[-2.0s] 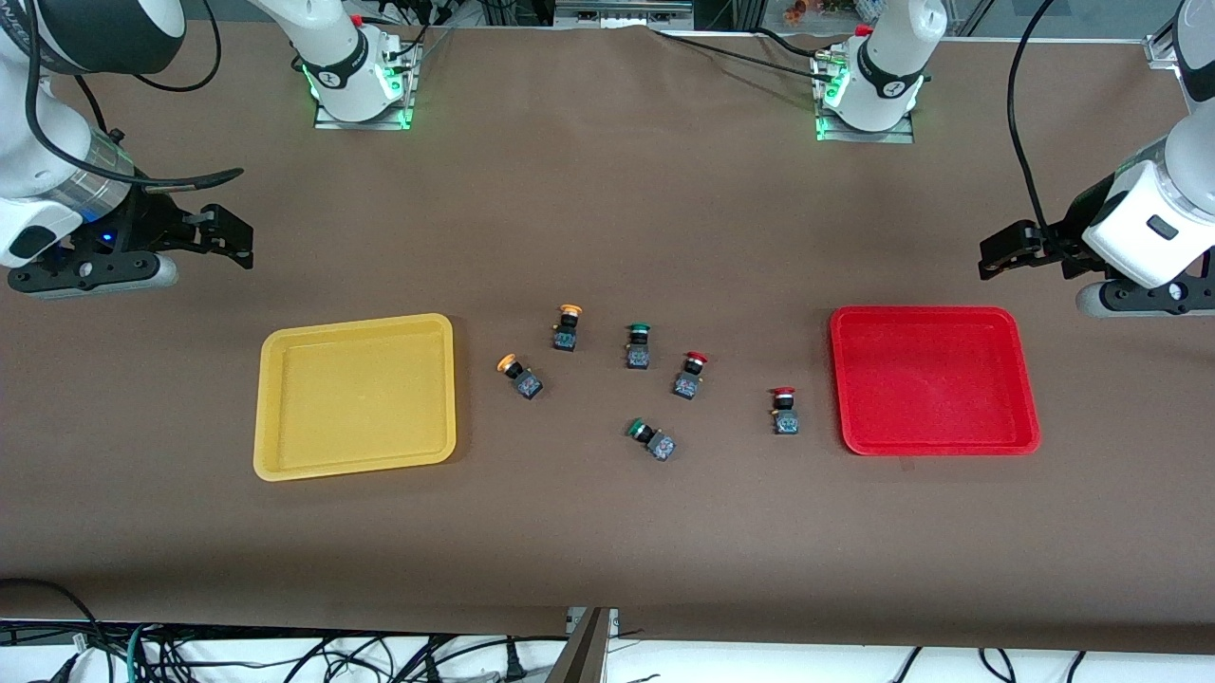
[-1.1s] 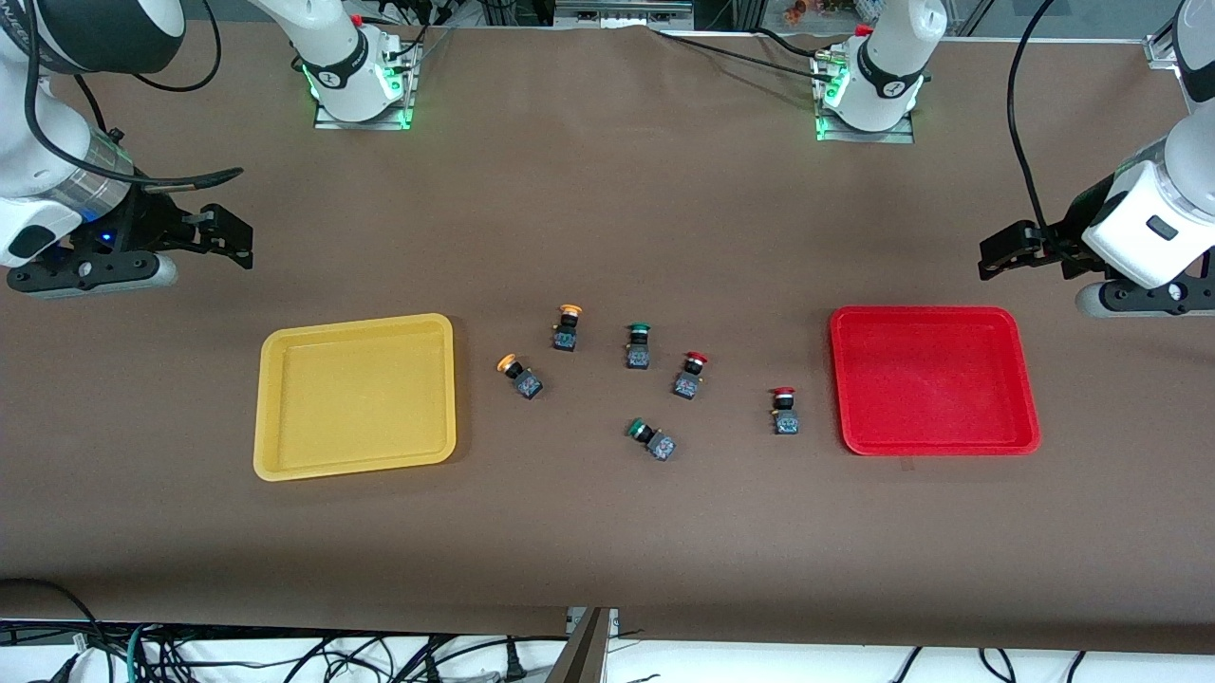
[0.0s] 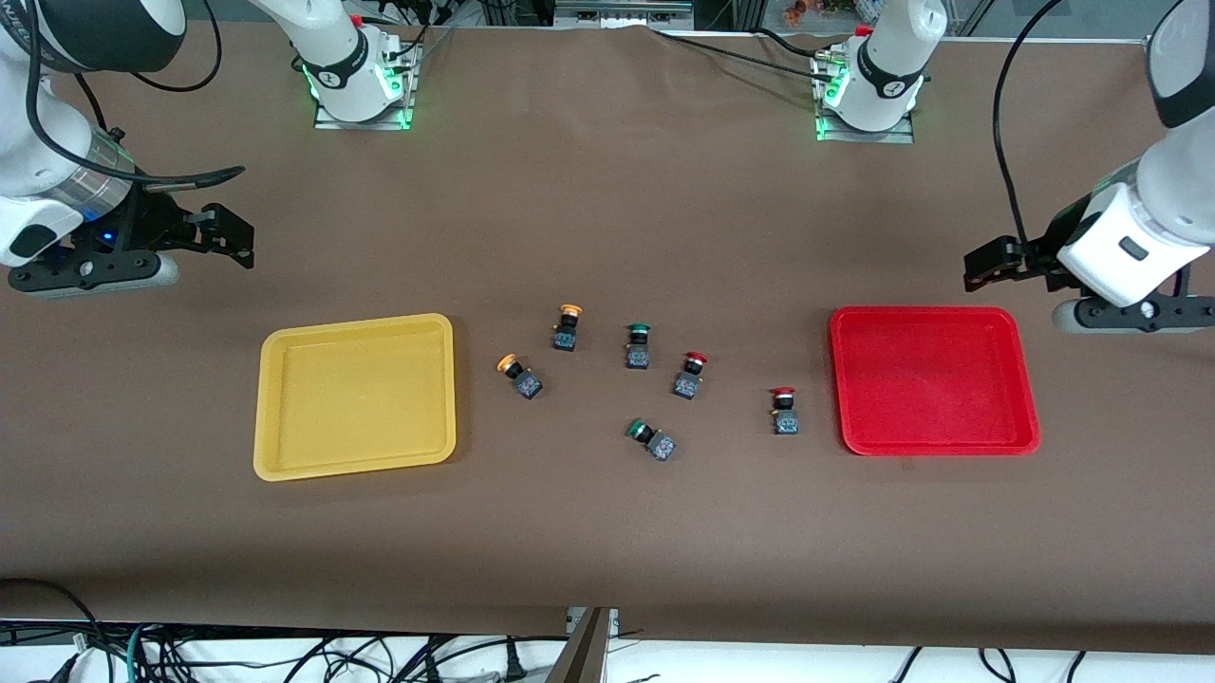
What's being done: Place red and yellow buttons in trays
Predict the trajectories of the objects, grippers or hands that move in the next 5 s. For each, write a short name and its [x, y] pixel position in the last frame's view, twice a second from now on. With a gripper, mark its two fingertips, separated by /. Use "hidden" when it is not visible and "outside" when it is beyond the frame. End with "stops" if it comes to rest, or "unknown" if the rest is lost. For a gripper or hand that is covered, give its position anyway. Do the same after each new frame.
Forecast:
red push button: [689, 374] [689, 374] [689, 374] [689, 374] hidden hidden hidden hidden [788, 385] [928, 380] [973, 367]
robot's left gripper: [969, 283]/[1044, 283] [871, 330]/[941, 334] [764, 381]/[824, 387] [697, 399]/[749, 407] [662, 379]/[712, 391] [668, 380]/[717, 391] [669, 376]/[713, 386] [683, 383]/[706, 388] [788, 396]/[813, 400] [916, 382]/[941, 387] [957, 364]/[980, 368]

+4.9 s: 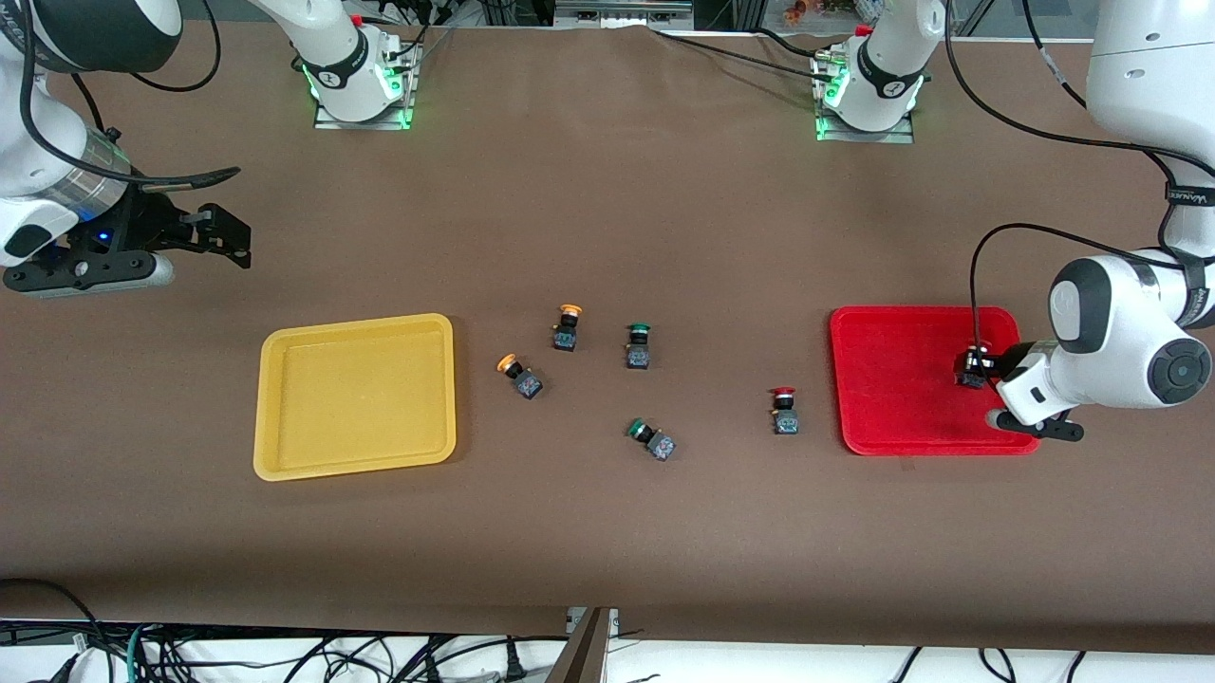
red push button: [784, 412] [784, 412] [784, 412] [784, 412] [784, 412] [784, 412] [784, 412] [784, 412] [802, 405] [871, 393] [893, 369]
robot's left gripper: [957, 366]/[980, 370] [965, 361]/[987, 364] [968, 366]/[996, 369] [923, 383]/[973, 394] [812, 388]/[863, 397] [756, 401]/[805, 409] [756, 403]/[796, 409] [764, 410]/[797, 414] [777, 411]/[799, 412] [861, 392]/[885, 396] [881, 366]/[904, 370]
robot's right gripper: [170, 271]/[245, 263] [171, 271]/[245, 263] [171, 271]/[245, 263] [171, 271]/[246, 263] [171, 275]/[247, 266] [245, 302]/[317, 287] [304, 332]/[366, 317] [405, 341]/[458, 321] [493, 374]/[539, 351] [500, 375]/[545, 352] [506, 387]/[546, 366]

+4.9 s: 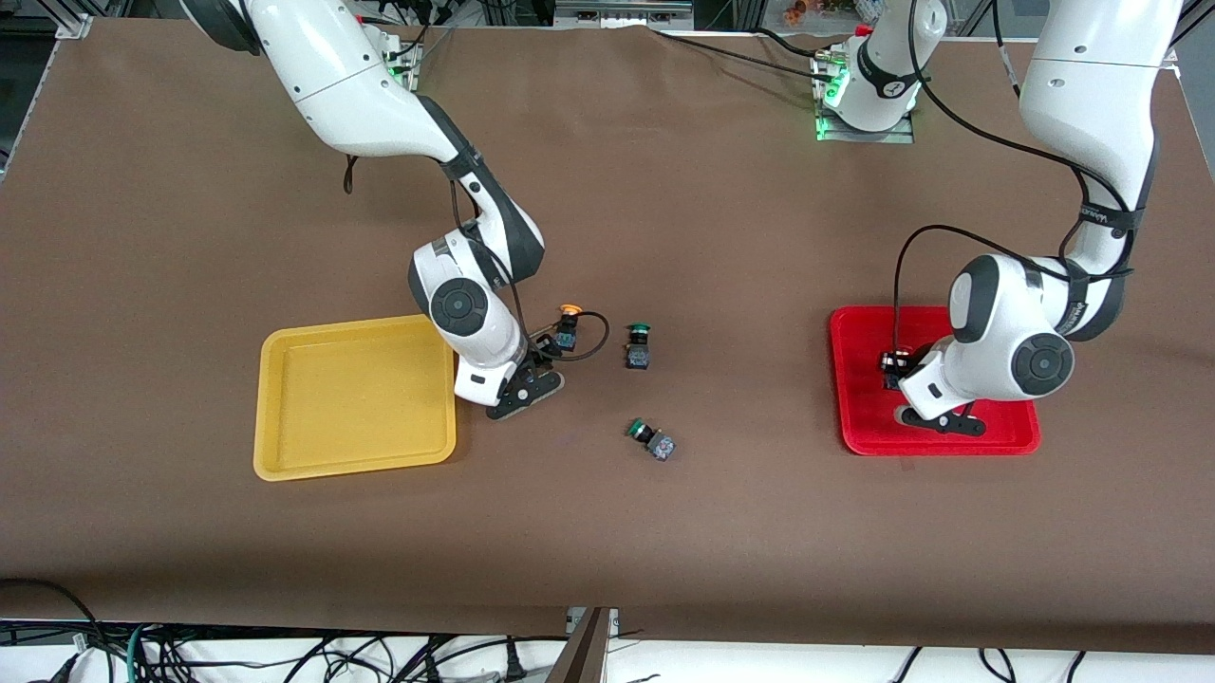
yellow push button: [518, 376] [498, 380] [422, 384] [359, 388] stops
yellow push button: [566, 328] [566, 328] [566, 328] [566, 328] [566, 328] [566, 328] [566, 328] [566, 328] [566, 328] [566, 328] [497, 345]
robot's left gripper: [882, 368]/[905, 372] [874, 364]/[910, 370] [909, 387]/[968, 398] [947, 368]/[1013, 376] [954, 345]/[1023, 353] [991, 286]/[1068, 294] [982, 244]/[1058, 244] [978, 252]/[1052, 253] stops
robot's right gripper: [505, 387]/[547, 364] [505, 389]/[524, 380] [443, 379]/[464, 369] [336, 393]/[358, 383] [335, 395]/[362, 382] [350, 397]/[386, 378] [440, 363]/[479, 354] [539, 324]/[578, 325] [551, 325]/[586, 328] [557, 327]/[578, 330] [483, 348]/[506, 347]

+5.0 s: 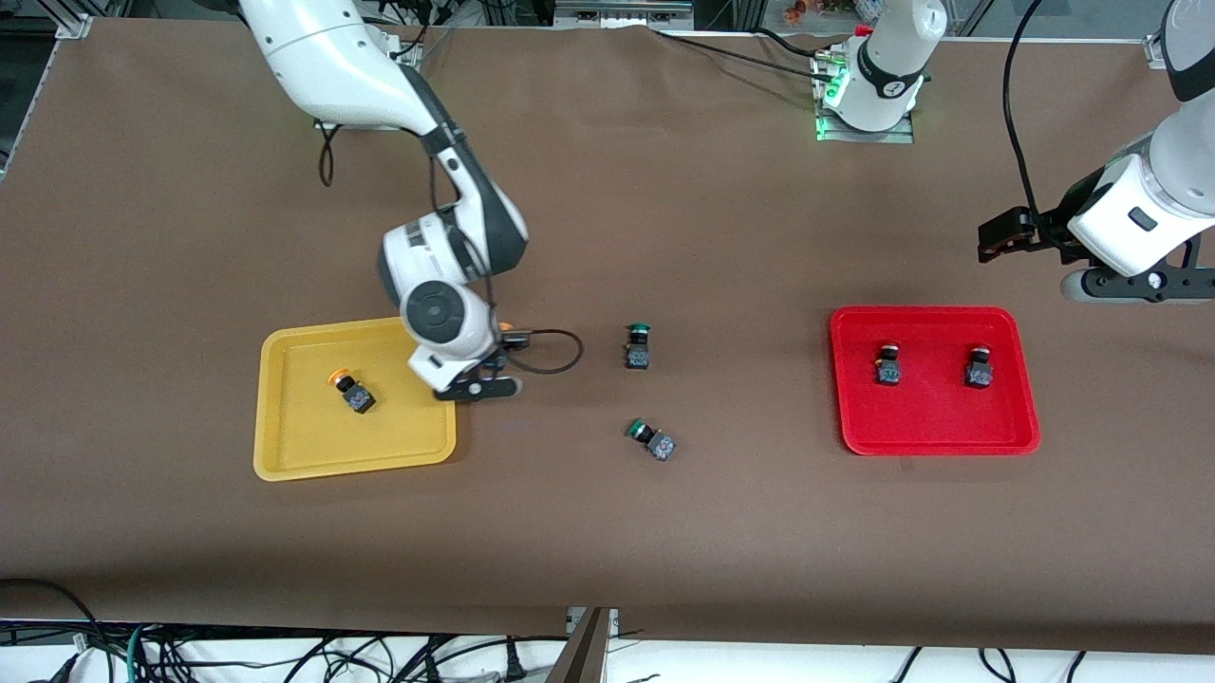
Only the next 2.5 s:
yellow push button: [497, 345] [417, 372] [412, 377] stops
robot's right gripper: [483, 348]/[506, 347] [401, 376]/[424, 369] [387, 382]/[420, 372] [383, 387]/[421, 376] [337, 355]/[396, 339] [255, 320]/[317, 307]

